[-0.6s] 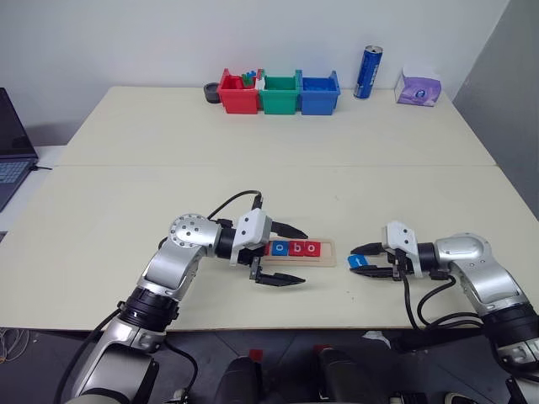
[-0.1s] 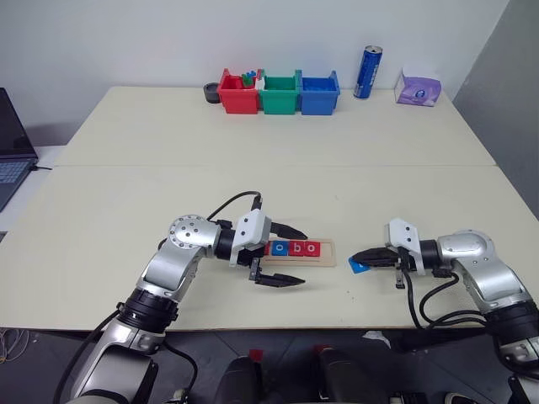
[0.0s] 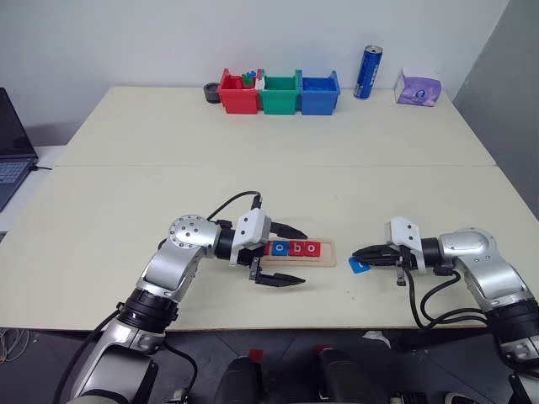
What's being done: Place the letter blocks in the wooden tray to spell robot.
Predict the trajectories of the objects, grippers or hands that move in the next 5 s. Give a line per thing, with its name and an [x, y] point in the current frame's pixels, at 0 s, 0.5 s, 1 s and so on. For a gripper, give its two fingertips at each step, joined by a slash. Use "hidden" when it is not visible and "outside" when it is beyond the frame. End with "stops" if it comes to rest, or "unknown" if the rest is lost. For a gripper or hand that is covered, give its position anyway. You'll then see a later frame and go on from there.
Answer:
blue letter t block: [359, 264] [358, 262] [358, 259] [353, 255] [337, 250] [332, 249] [331, 249] [328, 249] [328, 249] [326, 249] [320, 247]
left gripper: [308, 237]/[306, 280] [309, 237]/[306, 280] [309, 237]/[307, 280] [302, 235]/[299, 278] [283, 232]/[281, 275] [284, 232]/[282, 275] stops
right gripper: [352, 253]/[354, 258] [353, 252]/[355, 261] [354, 250]/[356, 264] [351, 246]/[352, 264] [336, 241]/[336, 259] [330, 239]/[331, 257] [331, 230]/[331, 254] [333, 215]/[330, 248] [337, 231]/[336, 247] [334, 244]/[334, 247] [328, 242]/[328, 245]

